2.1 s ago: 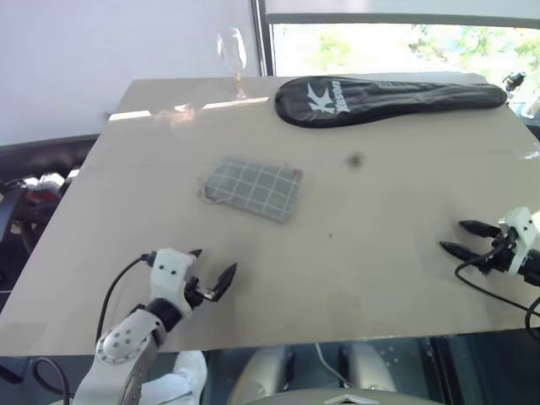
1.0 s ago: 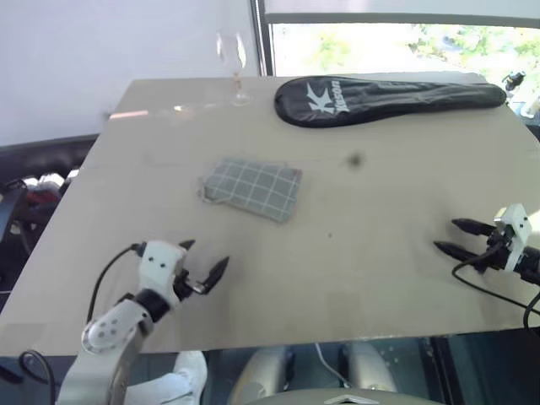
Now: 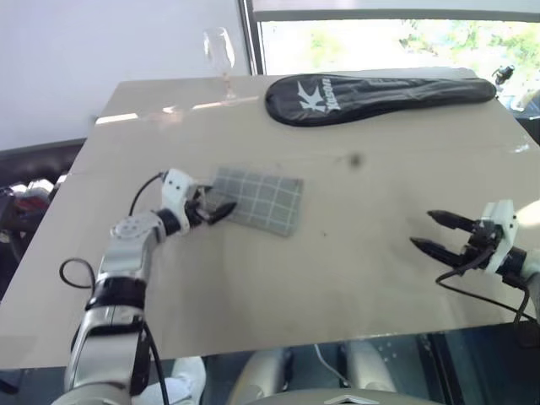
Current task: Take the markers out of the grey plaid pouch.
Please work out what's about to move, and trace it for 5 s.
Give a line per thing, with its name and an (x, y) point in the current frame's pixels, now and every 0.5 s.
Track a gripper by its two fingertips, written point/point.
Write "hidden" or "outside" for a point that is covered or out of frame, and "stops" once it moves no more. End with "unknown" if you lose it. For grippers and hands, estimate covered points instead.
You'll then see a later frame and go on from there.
grey plaid pouch: (256, 201) (272, 204) (279, 204) (280, 205) (282, 205) (285, 204) (291, 198) (297, 199) (300, 200) (302, 200) (312, 201)
left gripper: (213, 187)/(236, 202) (235, 217)/(263, 231) (245, 221)/(272, 243) (242, 213)/(259, 247) (253, 220)/(257, 246) (264, 225)/(258, 243) (270, 221)/(267, 232) (276, 223)/(273, 232) (278, 224)/(274, 233) (280, 225)/(276, 234) (281, 223)/(279, 236)
right gripper: (427, 213)/(410, 238) (370, 219)/(357, 253) (364, 217)/(351, 253) (368, 214)/(355, 250) (374, 210)/(361, 245) (372, 208)/(359, 244) (334, 218)/(326, 259) (308, 218)/(303, 245) (308, 219)/(309, 226) (324, 207)/(324, 212) (364, 193)/(364, 198)

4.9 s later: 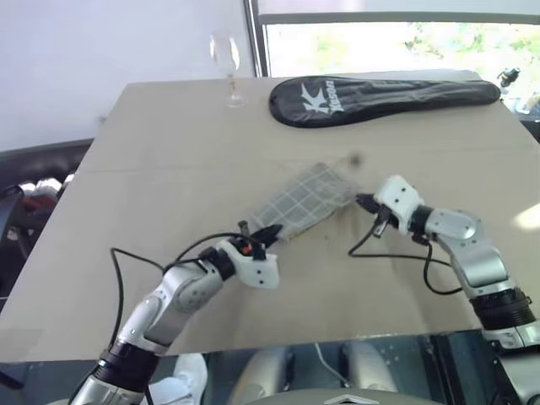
grey plaid pouch: (303, 201) (347, 201) (323, 206) (314, 209) (316, 210) (323, 211) (321, 211) (324, 212) (341, 215) (353, 220) (354, 230)
left gripper: (282, 225)/(278, 235) (276, 212)/(283, 241) (289, 218)/(295, 248) (296, 224)/(297, 247) (297, 230)/(292, 240) (298, 231)/(292, 241) (297, 231)/(291, 242) (302, 233)/(297, 243) (322, 233)/(321, 241) (336, 236)/(338, 242) (335, 240)/(337, 246)
right gripper: (356, 196)/(356, 200) (396, 184)/(396, 188) (360, 192)/(360, 197) (345, 197)/(344, 203) (364, 195)/(363, 201) (396, 198)/(395, 202) (357, 228)/(356, 231) (352, 216)/(352, 220) (346, 219)/(346, 225) (341, 222)/(343, 231) (336, 226)/(339, 240)

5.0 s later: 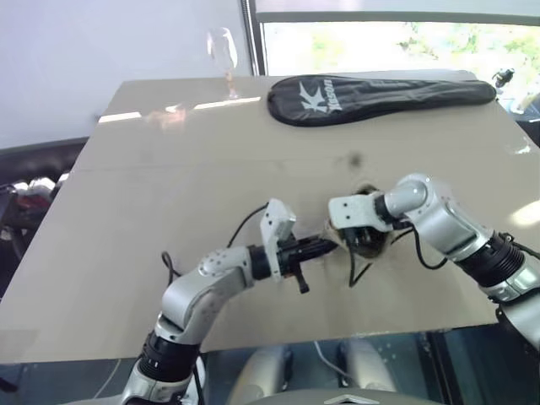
grey plaid pouch: (354, 230) (354, 218) (349, 216) (340, 210) (328, 202) (329, 201) (339, 204) (340, 206) (355, 219) (343, 232) (348, 230)
black marker with red cap: hidden (370, 225) (372, 214) (397, 206) (430, 198) (459, 180) (481, 160) (489, 153) stops
left gripper: (335, 240)/(337, 246) (325, 224)/(326, 227) (316, 218)/(317, 221) (304, 212)/(305, 216) (291, 206)/(292, 210) (290, 207)/(292, 210) (300, 212)/(301, 215) (307, 224)/(310, 229) (328, 237)/(331, 243) (328, 249)/(329, 254) (328, 247)/(329, 253)
right gripper: (336, 226)/(339, 240) (352, 219)/(351, 226) (351, 211)/(348, 220) (381, 200)/(378, 210) (419, 190)/(416, 200) (407, 186)/(402, 202) (327, 204)/(344, 214) (335, 211)/(336, 223) (344, 224)/(345, 234) (328, 231)/(331, 244) (338, 232)/(342, 242)

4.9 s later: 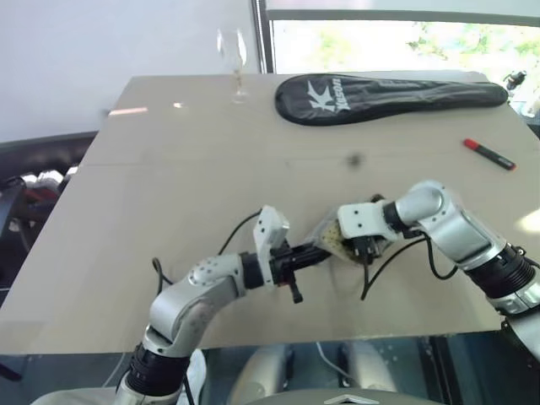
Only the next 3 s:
grey plaid pouch: (348, 231) (349, 227) (342, 210) (334, 193) (331, 185) (308, 181) (275, 186)
green highlighter marker: hidden hidden hidden hidden (377, 185) (448, 202) (455, 201)
left gripper: (329, 247)/(331, 253) (322, 245)/(324, 251) (316, 233)/(318, 238) (309, 221)/(312, 226) (303, 210)/(305, 214) (276, 206)/(279, 210) (236, 205)/(250, 220)
right gripper: (336, 232)/(341, 243) (344, 230)/(344, 237) (349, 211)/(348, 220) (354, 193)/(352, 202) (386, 184)/(380, 197) (451, 201)/(449, 208) (449, 186)/(426, 205)

